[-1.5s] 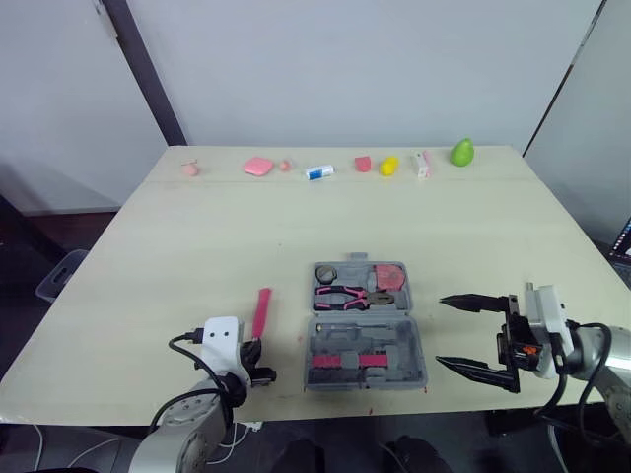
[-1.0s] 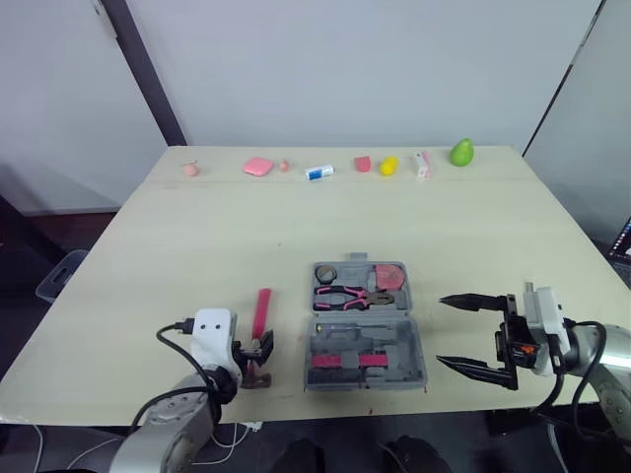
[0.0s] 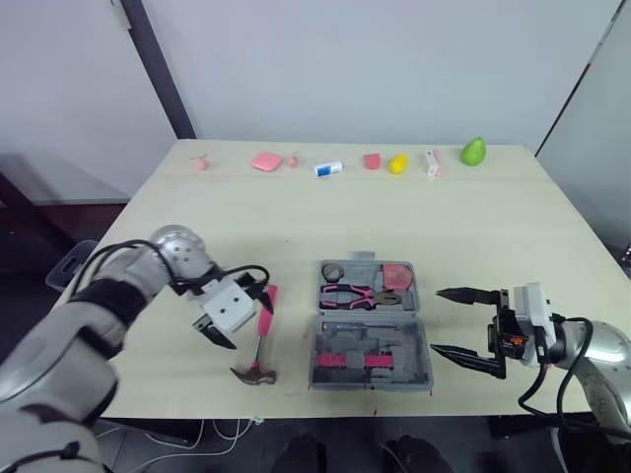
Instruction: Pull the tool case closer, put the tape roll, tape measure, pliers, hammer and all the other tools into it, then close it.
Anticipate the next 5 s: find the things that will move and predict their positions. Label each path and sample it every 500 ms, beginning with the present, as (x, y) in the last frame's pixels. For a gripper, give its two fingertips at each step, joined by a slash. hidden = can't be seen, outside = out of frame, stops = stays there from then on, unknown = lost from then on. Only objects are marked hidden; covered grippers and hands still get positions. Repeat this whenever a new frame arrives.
pink-handled claw hammer: (255, 341) (255, 341) (255, 341) (244, 335) (225, 316) (230, 329) (247, 333) (247, 336) (247, 336) (246, 329) (242, 313)
left gripper: (272, 314)/(237, 349) (269, 329)/(245, 348) (265, 344)/(254, 348) (251, 352)/(244, 353) (256, 327)/(252, 333) (254, 304)/(258, 309) (246, 309)/(255, 311) (238, 310)/(263, 311) (231, 305)/(270, 305) (243, 295)/(268, 297) (260, 282)/(272, 287)
right gripper: (435, 293)/(430, 345) (434, 290)/(429, 342) (434, 286)/(427, 339) stops

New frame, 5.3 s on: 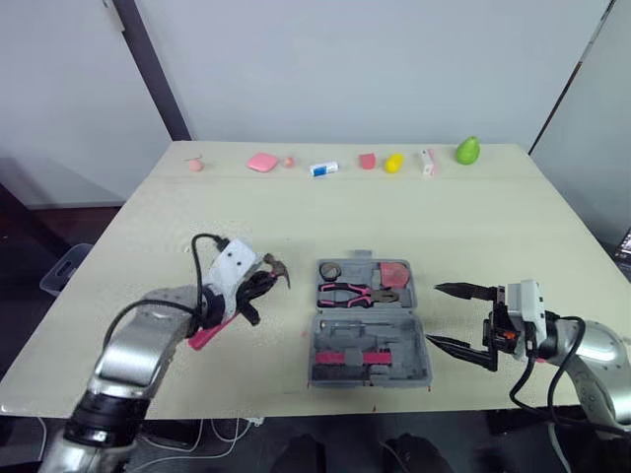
pink-handled claw hammer: (240, 303) (303, 305) (346, 321) (366, 330) (365, 337) stops
left gripper: (270, 275)/(275, 281) (340, 293)/(342, 300) (385, 320)/(385, 328) (403, 330)/(403, 338) (403, 338)/(402, 346) (398, 333)/(398, 342) (396, 314)/(396, 323) (379, 319)/(379, 325) (367, 330)/(367, 335) (313, 304)/(316, 308) (229, 318)/(249, 329)
right gripper: (434, 287)/(425, 336) (449, 292)/(438, 341) (459, 297)/(447, 345) (460, 300)/(448, 348) (461, 302)/(447, 349) (464, 303)/(450, 351) (465, 302)/(452, 351) (465, 301)/(452, 349) (470, 302)/(454, 346) (519, 310)/(492, 339) (579, 340)/(541, 356)

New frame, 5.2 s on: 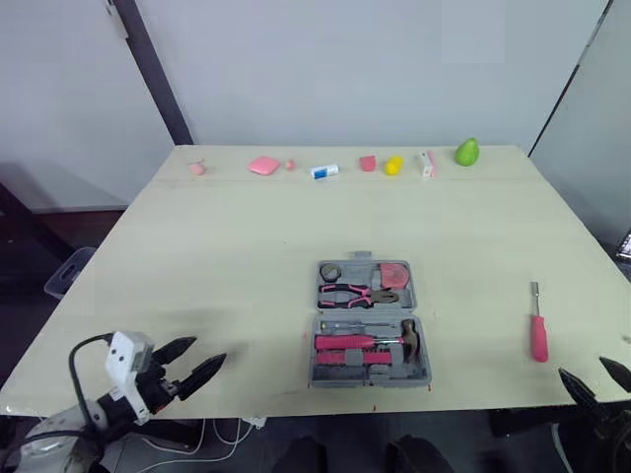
pink-handled screwdriver: (536, 325) (536, 325) (536, 325) (531, 324) (515, 327) (492, 332) (469, 337) (464, 338) (464, 338) (464, 338) (480, 333)
left gripper: (197, 338)/(227, 354) (206, 290)/(233, 313) (300, 284)/(302, 331) (318, 275)/(316, 330) (324, 274)/(320, 333) (323, 278)/(317, 339) (321, 283)/(315, 345) (316, 288)/(311, 351) (312, 294)/(306, 357) (307, 300)/(302, 363) (310, 298)/(304, 362)
right gripper: (598, 357)/(558, 369) (583, 330)/(543, 338) (564, 303)/(522, 305) (539, 312)/(521, 314) (523, 312)/(507, 317) (511, 306)/(485, 316) (500, 300)/(463, 315) (491, 307)/(454, 320) (482, 317)/(449, 327) (473, 327)/(444, 334) (480, 326)/(464, 335)

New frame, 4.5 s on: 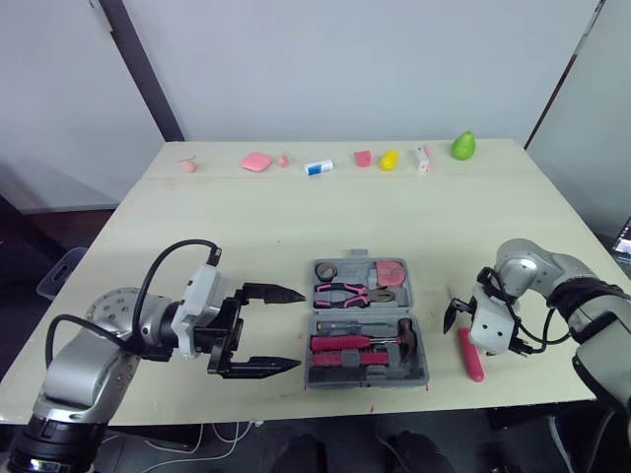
pink-handled screwdriver: (464, 338) (480, 333) (495, 328) (484, 319) (476, 320) (477, 320) (479, 319) (482, 318) (435, 329) (393, 347) (369, 368)
left gripper: (307, 300)/(302, 363) (310, 298)/(304, 362) (313, 297)/(307, 362) (317, 290)/(311, 355) (320, 286)/(314, 350) (317, 284)/(310, 347) (312, 284)/(305, 346) (308, 283)/(300, 344) (292, 291)/(284, 351) (278, 307)/(267, 368) (268, 325)/(253, 388)
right gripper: (473, 327)/(444, 334) (480, 326)/(464, 335) (488, 324)/(484, 336) (481, 312)/(473, 317) (475, 308)/(466, 312) (477, 308)/(467, 312) (479, 309)/(469, 313) (482, 310)/(472, 314) (432, 323)/(426, 332) (388, 342)/(386, 354) (363, 362)/(363, 373)

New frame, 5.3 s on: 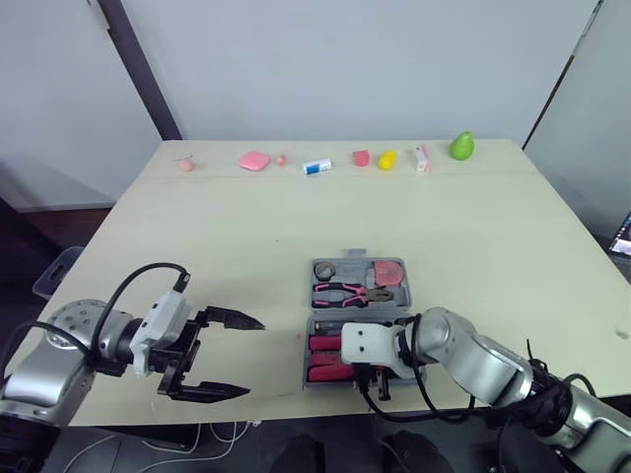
left gripper: (265, 328)/(250, 391) (265, 328)/(250, 391) (266, 323)/(253, 384) (268, 315)/(260, 374) (249, 300)/(257, 343) (210, 306)/(231, 334) (223, 307)/(238, 324) (269, 304)/(272, 311) (295, 314)/(295, 317) (307, 317)/(307, 320) (313, 316)/(313, 319)
right gripper: (355, 368)/(355, 378) (353, 358)/(350, 392) (351, 361)/(351, 366) (354, 347)/(354, 352) (412, 324)/(404, 335) (500, 331)/(476, 352) (496, 331)/(479, 346) (443, 314)/(442, 319) (418, 310)/(418, 313) (411, 311)/(411, 314) (410, 315)/(410, 318)

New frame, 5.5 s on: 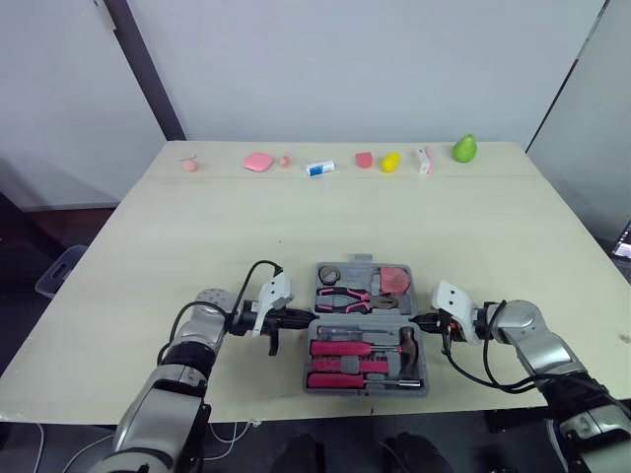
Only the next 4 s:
pink-handled claw hammer: (365, 349) (367, 360) (367, 360) (367, 360) (367, 360) (365, 360) (363, 361) (362, 363) hidden
pink-handled screwdriver: (361, 381) (362, 395) (362, 395) (362, 395) (362, 395) (360, 397) (358, 398) (359, 400) hidden
grey plastic tool case: (366, 330) (367, 340) (367, 340) (367, 340) (367, 340) (364, 340) (360, 340) (361, 351) (365, 368)
black tape roll: (329, 276) (329, 283) (329, 283) (329, 283) (329, 283) (324, 281) (317, 280) (315, 302) hidden
pink tape measure: (394, 281) (396, 288) (396, 288) (396, 288) (396, 288) (393, 285) (388, 281) (394, 302) hidden
pink and black pliers: (356, 302) (358, 309) (358, 309) (358, 309) (358, 309) (354, 310) (349, 310) (349, 319) hidden
left gripper: (318, 315)/(318, 318) (321, 325)/(321, 328) (313, 322)/(313, 325) (311, 329)/(311, 333) (334, 357)/(334, 361) (339, 366)/(339, 369) (338, 369)/(338, 373) (302, 366)/(302, 370) (252, 335)/(258, 352)
right gripper: (409, 318)/(409, 321) (412, 328)/(412, 331) (423, 319)/(421, 324) (429, 299)/(426, 307) (399, 284)/(400, 288) (387, 278)/(389, 283) (380, 275)/(382, 280) (391, 286)/(396, 298) (444, 307)/(439, 333)

